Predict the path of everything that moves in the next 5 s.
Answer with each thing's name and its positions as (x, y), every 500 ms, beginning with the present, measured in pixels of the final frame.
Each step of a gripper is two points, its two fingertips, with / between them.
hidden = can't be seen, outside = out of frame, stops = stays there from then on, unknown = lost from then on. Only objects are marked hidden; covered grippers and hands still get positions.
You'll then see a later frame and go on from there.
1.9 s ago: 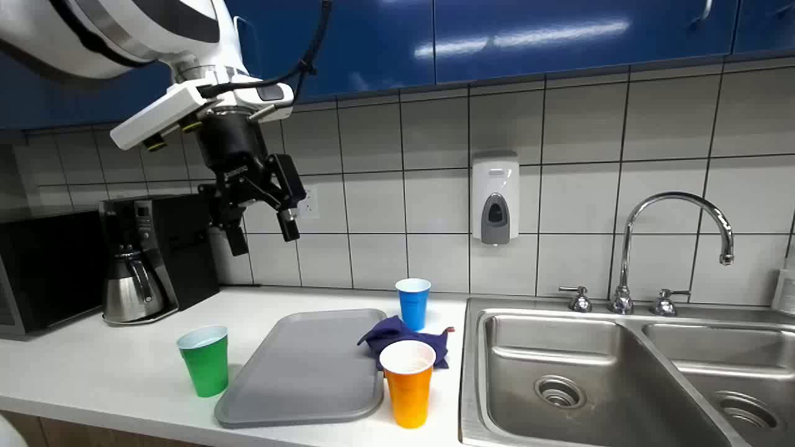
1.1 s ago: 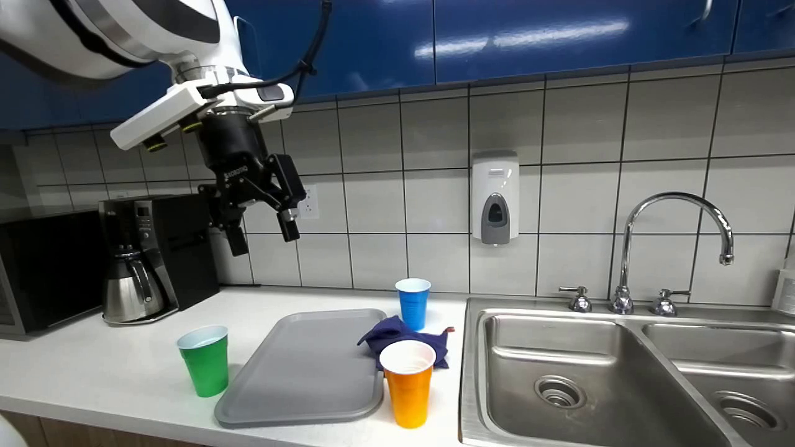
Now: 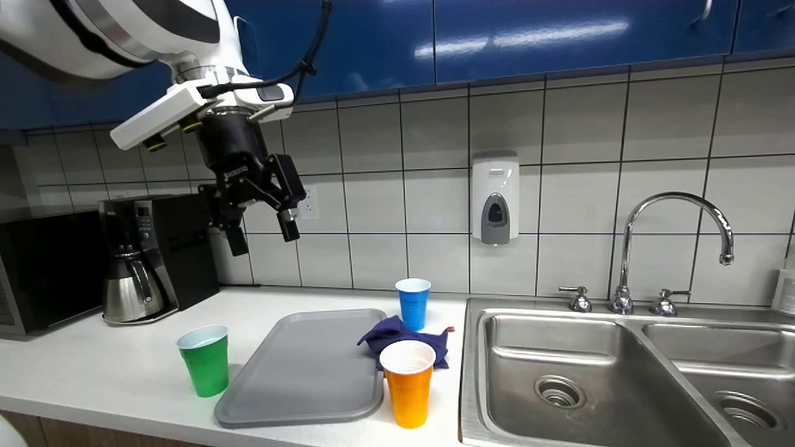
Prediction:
gripper: (295, 240)/(245, 254) (295, 240)/(245, 254) (295, 240)/(245, 254) (297, 241)/(247, 254) (295, 259)/(245, 270) (286, 283)/(238, 291) (286, 302)/(239, 309) (269, 312)/(223, 318) (255, 313)/(211, 319) (248, 318)/(206, 323) (244, 325)/(202, 330)

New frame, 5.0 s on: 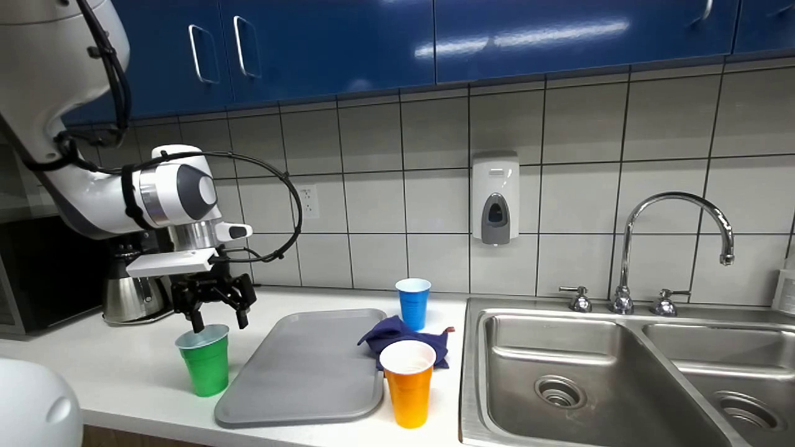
green plastic cup: (206, 360) (206, 360) (206, 360) (205, 361) (203, 361) (199, 361) (202, 351) (225, 329) (251, 328) (255, 336) (254, 346)
gripper: (244, 325)/(202, 330) (242, 333)/(200, 337) (244, 341)/(202, 345) (241, 349)/(208, 352) (229, 353)/(220, 354) (219, 353)/(218, 353) (218, 345)/(216, 345) (245, 324)/(243, 324) (272, 324)/(270, 324) (274, 334)/(272, 333) (275, 346)/(274, 346)

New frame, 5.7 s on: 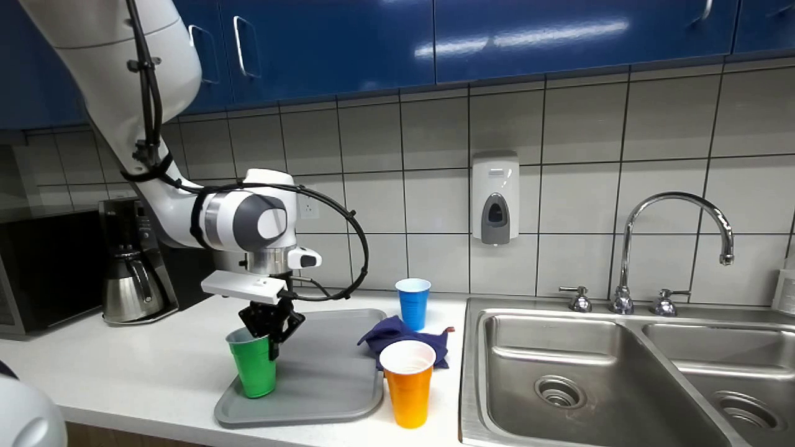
gripper: (274, 357)/(272, 357) (282, 364)/(257, 361) (289, 349)/(246, 344) (286, 324)/(242, 321) (299, 304)/(253, 305) (340, 291)/(293, 295) (347, 290)/(300, 294) (347, 290)/(300, 294) (351, 292)/(304, 296) (383, 302)/(334, 304) (398, 313)/(349, 315)

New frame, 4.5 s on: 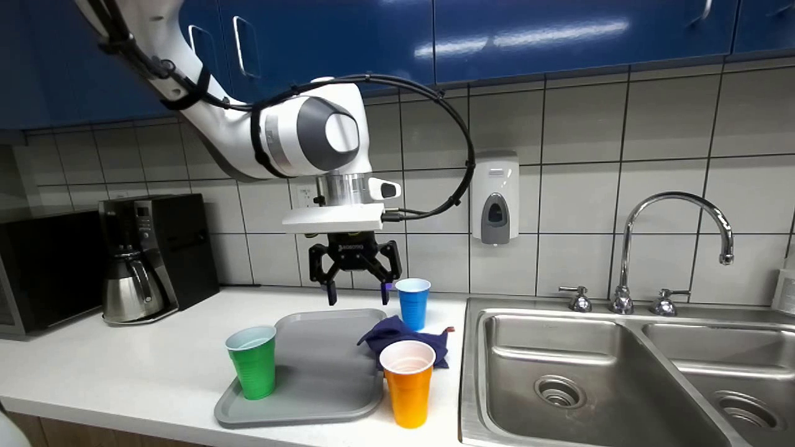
gripper: (384, 302)/(335, 305) (398, 314)/(349, 315) (403, 329)/(354, 330) (421, 349)/(370, 349) (422, 358)/(371, 359) (415, 357)/(364, 359) (415, 357)/(364, 360) (413, 358)/(363, 360) (413, 358)/(363, 360) (413, 361)/(362, 362) (412, 369)/(362, 370)

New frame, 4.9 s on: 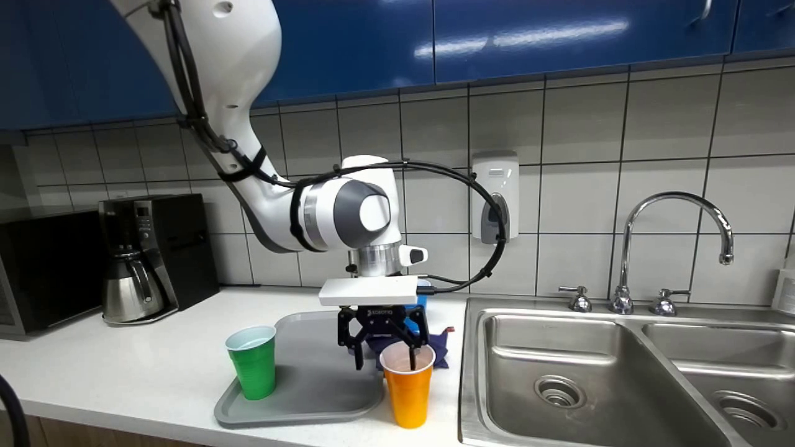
orange plastic cup: (409, 381) (409, 381) (409, 381) (408, 380) (411, 377) (409, 364) (391, 355) (364, 355) (343, 358) (341, 362) (343, 365)
gripper: (412, 367)/(362, 369) (409, 374)/(360, 376) (399, 380)/(371, 381) (388, 378)/(387, 378) (391, 375)/(389, 375) (392, 362)/(390, 362) (374, 355)/(373, 355) (347, 353)/(345, 354) (321, 359)/(319, 359) (324, 362)/(322, 363) (324, 367)/(321, 368)

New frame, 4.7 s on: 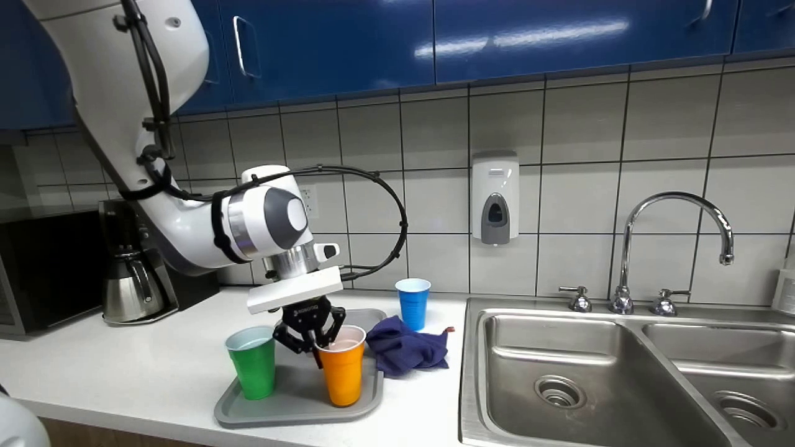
gripper: (324, 365)/(322, 366) (330, 365)/(316, 370) (343, 356)/(303, 371) (352, 345)/(305, 360) (354, 327)/(309, 340) (358, 305)/(316, 317) (361, 300)/(320, 311) (361, 300)/(320, 311) (361, 300)/(320, 311) (361, 301)/(320, 312) (367, 305)/(328, 314)

